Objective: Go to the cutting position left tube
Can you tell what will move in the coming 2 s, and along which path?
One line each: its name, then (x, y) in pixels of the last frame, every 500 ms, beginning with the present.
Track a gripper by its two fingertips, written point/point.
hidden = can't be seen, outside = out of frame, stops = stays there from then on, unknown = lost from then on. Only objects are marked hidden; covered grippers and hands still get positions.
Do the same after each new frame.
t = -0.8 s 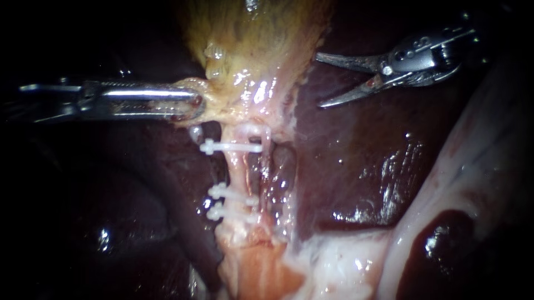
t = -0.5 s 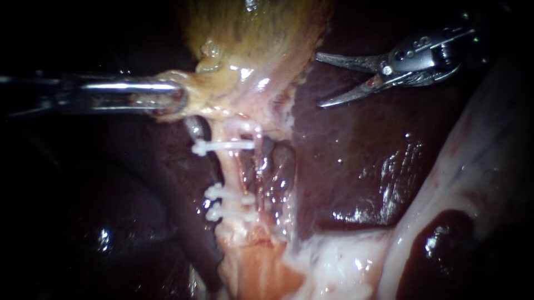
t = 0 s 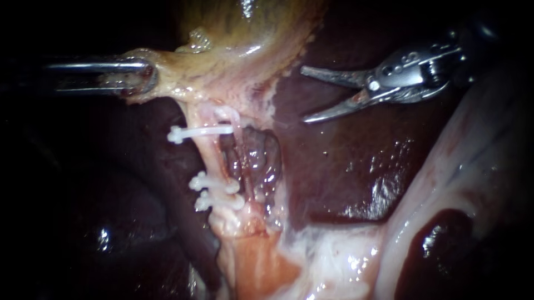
right gripper: (301, 70)/(304, 121) (246, 122)/(249, 172) (229, 143)/(229, 188) (196, 149)/(193, 190) (164, 156)/(165, 196)

